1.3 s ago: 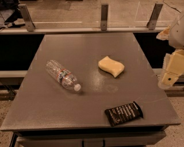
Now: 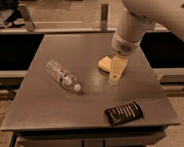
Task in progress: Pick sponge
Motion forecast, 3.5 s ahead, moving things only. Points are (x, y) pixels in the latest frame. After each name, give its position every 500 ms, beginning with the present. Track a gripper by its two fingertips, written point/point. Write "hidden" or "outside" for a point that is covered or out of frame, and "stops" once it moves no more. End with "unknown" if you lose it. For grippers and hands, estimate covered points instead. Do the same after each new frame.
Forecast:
yellow sponge: (111, 67) (111, 67) (111, 67) (111, 67) (111, 69) (112, 64) (113, 60) (113, 56)
robot gripper with yellow fingers: (113, 83)/(117, 44) (109, 84)/(115, 48) (105, 85)/(113, 52) (106, 82)/(112, 57) (108, 79)/(112, 64) (109, 73)/(113, 60) (110, 67)/(113, 56) (111, 62)/(114, 53)

